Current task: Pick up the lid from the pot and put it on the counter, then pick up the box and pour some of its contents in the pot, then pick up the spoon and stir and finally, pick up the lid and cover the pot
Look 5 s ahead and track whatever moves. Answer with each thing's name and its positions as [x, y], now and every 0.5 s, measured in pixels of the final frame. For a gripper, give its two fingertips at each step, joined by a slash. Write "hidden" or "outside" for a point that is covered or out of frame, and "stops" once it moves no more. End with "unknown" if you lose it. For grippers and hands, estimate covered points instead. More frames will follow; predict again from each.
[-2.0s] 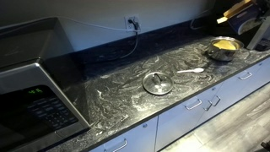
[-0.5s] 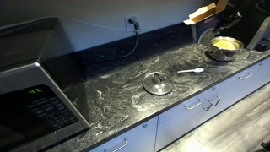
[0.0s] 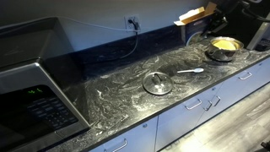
blue pasta box: [196, 27] [174, 32] [167, 42] [162, 53] [159, 54] [161, 55] stops
gripper: [203, 35]/[199, 32] [179, 41]/[176, 37] [171, 53]/[168, 50] [168, 59]/[166, 56] [167, 60]/[164, 56] [171, 58]/[165, 50] [182, 55]/[176, 47] [190, 49]/[183, 43] [191, 50]/[184, 44] [195, 63]/[189, 56] [196, 66]/[190, 58]

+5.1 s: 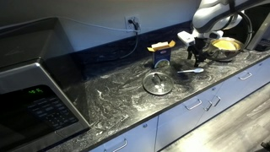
white plastic spoon: [191, 71] [191, 71] [191, 71] [191, 71] [191, 70] [191, 69] [192, 66] [195, 56] [195, 48] [196, 44] [199, 40]
gripper: [196, 66]/[190, 58] [192, 69]/[186, 61] [192, 71]/[186, 63] [191, 73]/[185, 65] [191, 74]/[185, 66] [187, 72]/[185, 68] [187, 69]/[186, 67] [192, 55]/[191, 54] [191, 49]/[190, 48] [192, 43]/[192, 42] [195, 41]/[195, 40]

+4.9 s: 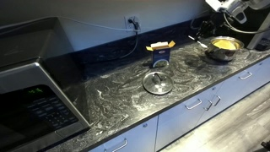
white plastic spoon: [198, 42] [199, 37] [208, 29] [212, 29] [215, 30] [216, 33] [216, 35] [217, 35] [218, 39] [218, 43] [221, 43]
gripper: [195, 41]/[195, 40] [196, 35]/[196, 34] [206, 24]/[207, 24] [213, 25]/[213, 24] [214, 27]/[215, 26] [215, 30]/[216, 29] [215, 32]/[216, 32] [216, 31]/[217, 30] [217, 35]/[219, 35] [218, 40]/[219, 39] [219, 42]/[220, 42]

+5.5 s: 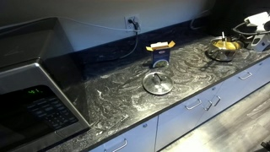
white plastic spoon: [224, 43] [222, 44] [220, 45] [220, 44] [221, 42] [221, 39] [219, 34] [217, 29] [208, 32] [195, 41] [189, 52]
gripper: [224, 40]/[225, 40] [218, 38]/[219, 37] [217, 43]/[218, 42] [226, 40]/[227, 40] [223, 38]/[224, 38] [223, 36]/[224, 36] [229, 26]/[230, 25] [220, 25]/[221, 23] [208, 29]/[208, 27] [193, 39]/[192, 37] [185, 55]/[184, 53]

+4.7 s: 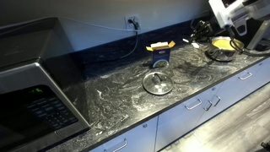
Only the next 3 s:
white plastic spoon: [191, 43] [187, 56] [185, 66] stops
gripper: [189, 43]/[188, 42] [183, 61]/[182, 59] [183, 68]/[181, 65] [188, 67]/[180, 60] [198, 60]/[185, 52] [203, 53]/[188, 46] [204, 51]/[189, 43]

